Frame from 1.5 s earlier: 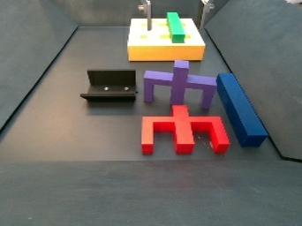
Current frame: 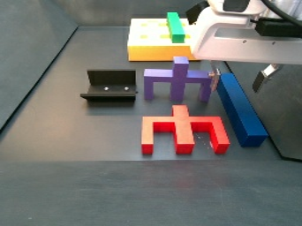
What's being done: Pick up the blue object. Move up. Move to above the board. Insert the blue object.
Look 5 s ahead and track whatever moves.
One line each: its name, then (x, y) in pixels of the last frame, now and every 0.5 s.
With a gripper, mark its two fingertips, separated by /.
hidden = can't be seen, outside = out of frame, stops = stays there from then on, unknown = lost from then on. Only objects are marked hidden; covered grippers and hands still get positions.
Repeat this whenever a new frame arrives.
blue rectangular bar: (241, 109) (241, 109) (241, 109) (239, 109) (237, 109) (236, 108) (238, 106) (247, 90) (265, 51) hidden hidden
gripper: (213, 87)/(253, 89) (211, 97)/(248, 98) (210, 104)/(245, 105) (211, 105)/(246, 105) (221, 105)/(237, 105) (222, 105)/(237, 105) (222, 104)/(238, 104) (227, 93)/(243, 93) (245, 49)/(265, 50) outside outside

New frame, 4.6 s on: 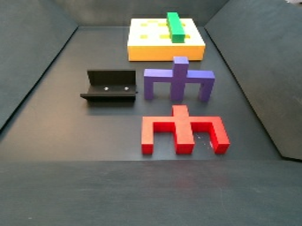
blue rectangular bar: hidden hidden hidden hidden hidden (153, 3) (153, 10) (154, 22) (154, 26) stops
gripper: outside outside outside outside outside outside (144, 5)/(156, 5) (146, 21)/(157, 21) (147, 26)/(158, 26) (147, 26)/(158, 26) (147, 28)/(158, 28)

